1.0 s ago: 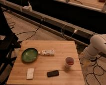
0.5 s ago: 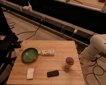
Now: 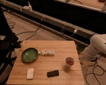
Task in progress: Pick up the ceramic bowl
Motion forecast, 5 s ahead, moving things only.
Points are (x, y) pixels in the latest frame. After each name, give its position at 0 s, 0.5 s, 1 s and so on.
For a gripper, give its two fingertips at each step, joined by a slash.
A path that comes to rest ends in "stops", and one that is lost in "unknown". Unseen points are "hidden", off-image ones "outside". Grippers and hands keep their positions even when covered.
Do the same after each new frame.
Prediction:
robot's right gripper: (84, 67)/(80, 57) (84, 67)/(80, 57) (84, 67)/(80, 57) (84, 61)/(81, 52) (70, 54)/(67, 44) (60, 55)/(57, 45) (57, 56)/(53, 47) (50, 58)/(47, 49) (41, 60)/(38, 52) (35, 64)/(31, 56) (35, 63)/(30, 56)

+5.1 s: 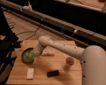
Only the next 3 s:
green ceramic bowl: (30, 55) (30, 55) (30, 55) (30, 55) (28, 56) (28, 52) (24, 49)
robot's right gripper: (34, 64)/(30, 56) (34, 62)/(30, 55) (36, 63)/(34, 56) (34, 64)/(32, 60) (33, 61)/(32, 61) (30, 57)/(30, 56) (28, 55)/(28, 54)

